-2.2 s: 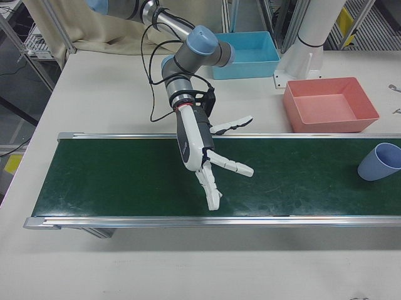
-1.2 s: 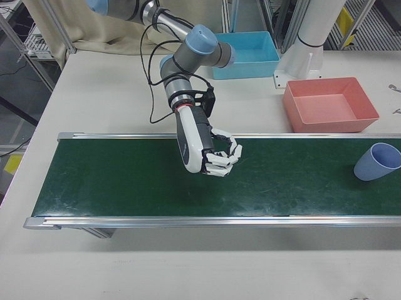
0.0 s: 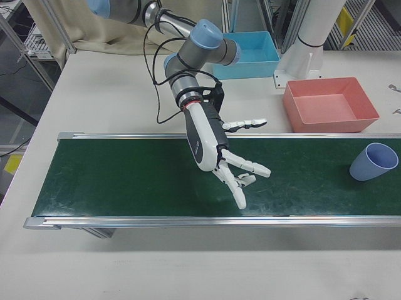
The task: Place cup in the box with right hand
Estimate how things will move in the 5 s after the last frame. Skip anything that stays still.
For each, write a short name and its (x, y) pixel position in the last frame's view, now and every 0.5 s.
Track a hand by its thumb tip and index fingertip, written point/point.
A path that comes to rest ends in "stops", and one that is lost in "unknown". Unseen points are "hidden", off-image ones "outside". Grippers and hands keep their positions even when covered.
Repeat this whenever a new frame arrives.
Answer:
blue plastic cup: (373, 162) (372, 162) (370, 162) (368, 162) (366, 162) (364, 162) (362, 162) (360, 162) (358, 162) (356, 162) (354, 162)
five-fingered robot hand: (266, 122)/(269, 174) (273, 121)/(278, 174) (279, 121)/(287, 175) (288, 121)/(299, 176) (306, 125)/(318, 177) (323, 129)/(337, 179) (333, 133)/(348, 180) (332, 135)/(346, 181) (332, 137)/(344, 182) (332, 139)/(343, 182) (332, 141)/(343, 181)

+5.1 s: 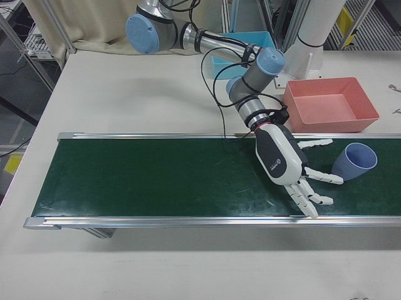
blue plastic cup: (354, 162) (352, 162) (351, 162) (349, 162) (347, 162) (345, 162) (344, 162) (342, 162) (340, 162) (338, 162) (336, 162)

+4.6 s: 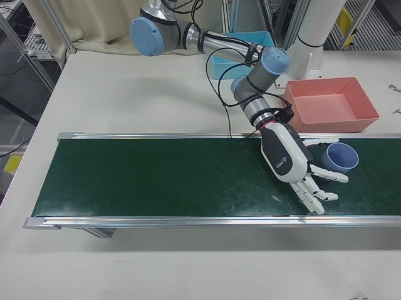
blue plastic cup: (338, 162) (335, 162) (333, 162) (332, 161) (333, 158) (342, 147) (351, 136) (356, 124) (351, 109) (347, 94) (343, 83)
five-fingered robot hand: (338, 140)/(348, 179) (338, 140)/(348, 180) (339, 140)/(348, 179) (339, 140)/(348, 178) (341, 136)/(351, 174) (349, 126)/(363, 161) (356, 116)/(375, 149) (360, 105)/(383, 134) (354, 92)/(378, 115) (349, 79)/(373, 96) (344, 70)/(369, 83)

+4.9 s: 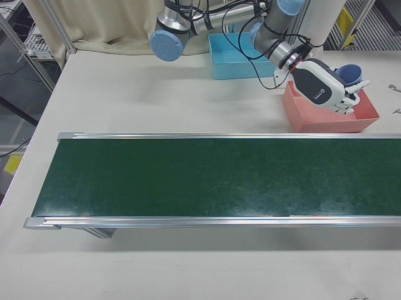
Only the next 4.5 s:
blue plastic cup: (343, 82) (342, 85) (340, 88) (339, 91) (340, 90) (345, 99) (351, 111) (354, 117) stops
five-fingered robot hand: (345, 69)/(370, 82) (343, 72)/(367, 86) (341, 75)/(364, 90) (340, 77)/(361, 94) (341, 71)/(361, 93) (343, 75)/(362, 93) (344, 82)/(362, 92) (330, 92)/(345, 104) (301, 106)/(309, 128) (284, 114)/(288, 142)

